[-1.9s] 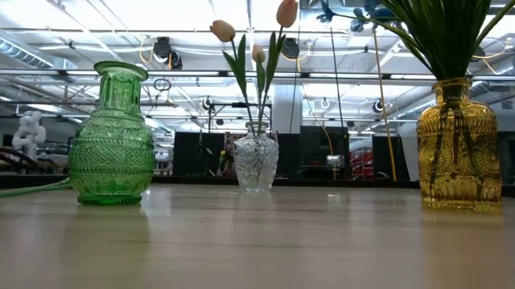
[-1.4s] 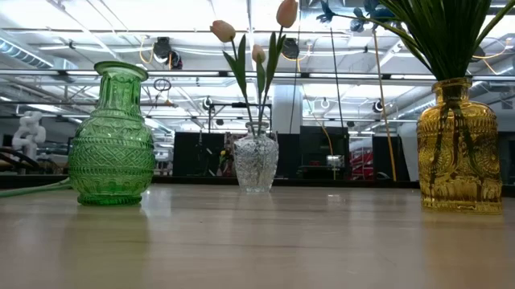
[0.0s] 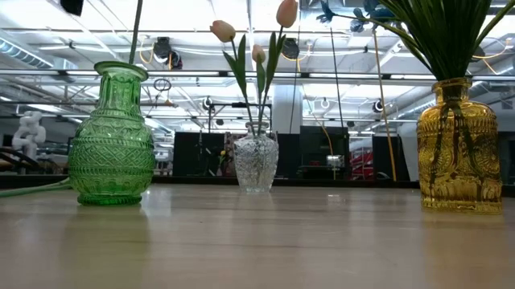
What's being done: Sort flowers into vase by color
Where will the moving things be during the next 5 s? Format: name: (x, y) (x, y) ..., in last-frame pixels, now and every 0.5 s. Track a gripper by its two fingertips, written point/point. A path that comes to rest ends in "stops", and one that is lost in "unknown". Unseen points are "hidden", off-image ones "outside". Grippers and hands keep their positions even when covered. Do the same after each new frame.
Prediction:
dark red tulip: (135, 34) (127, 46) (127, 55) (130, 60) (141, 49) (146, 51) stops
robot's left gripper: outside outside (157, 15)/(157, 14) (154, 48)/(153, 46) (155, 54)/(153, 50) (146, 12)/(143, 3) outside (144, 36)/(148, 32) (126, 112)/(131, 107) (97, 155)/(105, 153) (78, 168)/(90, 168)

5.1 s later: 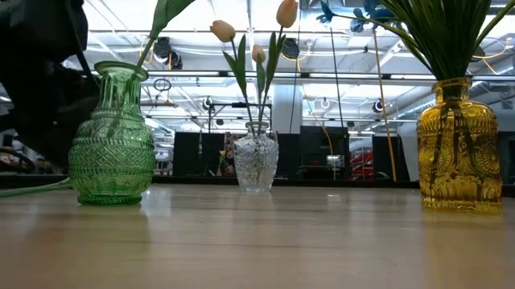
dark red tulip: (66, 185) (66, 185) (79, 185) (79, 181) (99, 123) (117, 74) hidden hidden hidden hidden hidden
robot's left gripper: (74, 170)/(87, 170) (58, 184)/(72, 188) (63, 189)/(64, 190) (64, 181)/(64, 181) (93, 129)/(93, 129) (116, 58)/(116, 58) outside outside outside outside outside

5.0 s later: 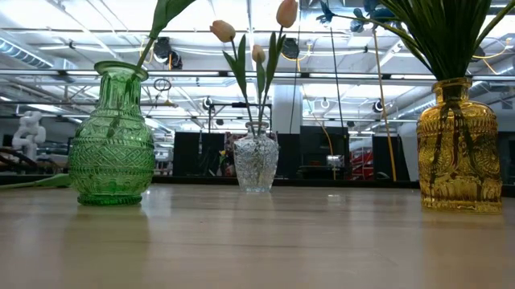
dark red tulip: hidden hidden hidden (115, 29) (121, 44) (133, 46) (145, 49) (150, 44) stops
robot's left gripper: outside outside outside outside outside outside (158, 16)/(156, 14) (140, 11)/(135, 7) outside outside outside

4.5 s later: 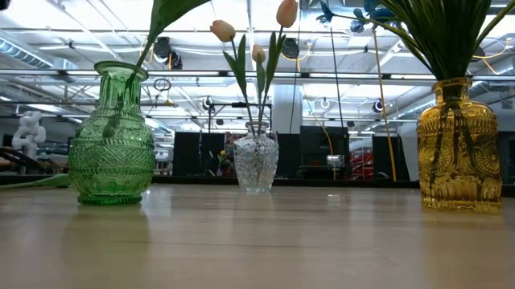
dark red tulip: (63, 182) (63, 182) (63, 182) (63, 182) (63, 182) (63, 182) (63, 182) (63, 182) (63, 182) (63, 182) (72, 175)
robot's left gripper: outside outside outside outside (167, 33)/(173, 32) (126, 82)/(133, 84) (82, 118)/(87, 122) (66, 147)/(73, 151) (38, 165)/(53, 175) (31, 180)/(44, 189) (38, 185)/(40, 187)

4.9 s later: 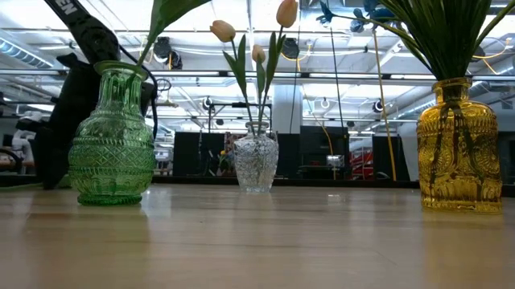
dark red tulip: (64, 183) (100, 142) (136, 83) hidden hidden hidden hidden hidden hidden hidden hidden
robot's left gripper: (35, 185)/(40, 187) (69, 172)/(70, 172) (128, 95)/(128, 95) outside outside outside outside outside outside outside outside

